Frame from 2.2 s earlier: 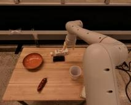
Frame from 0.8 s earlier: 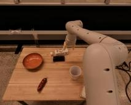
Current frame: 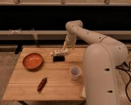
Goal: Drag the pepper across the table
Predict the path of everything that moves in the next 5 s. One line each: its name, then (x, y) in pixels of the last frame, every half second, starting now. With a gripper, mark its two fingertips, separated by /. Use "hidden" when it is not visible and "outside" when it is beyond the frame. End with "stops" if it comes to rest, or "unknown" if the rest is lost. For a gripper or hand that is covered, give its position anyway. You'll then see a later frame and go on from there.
robot's right gripper: (63, 50)/(73, 49) (62, 51)/(72, 49) (55, 60)/(65, 56) (47, 72)/(57, 64) (44, 77)/(53, 68) (46, 76)/(53, 66) (46, 77)/(49, 66) (45, 80)/(45, 69) (45, 83)/(44, 72) (44, 84)/(43, 73) (44, 85)/(43, 74)

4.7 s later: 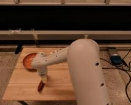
dark red pepper: (42, 85) (41, 85) (41, 85) (39, 85) (38, 85) (38, 85) (38, 85) (38, 85) (39, 84) (40, 80) (42, 77)
robot's right gripper: (44, 84)/(43, 74) (44, 85)/(43, 75) (43, 82)/(43, 79) (44, 80)/(44, 78) (43, 83)/(41, 74) (38, 88)/(37, 75) (36, 90)/(39, 76) (35, 92)/(39, 78) (35, 92)/(39, 78) (38, 85)/(40, 80) (41, 80)/(42, 79)

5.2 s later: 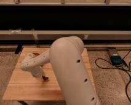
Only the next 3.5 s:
dark red pepper: (43, 76) (44, 76) (47, 75) (50, 75) (52, 76) (52, 76) stops
robot's right gripper: (42, 79)/(42, 78) (44, 79)/(44, 78) (47, 78)/(47, 77) (49, 78)/(49, 77) (49, 81)/(52, 74) (48, 84)/(54, 72) (57, 84)/(65, 74) (58, 81)/(65, 70)

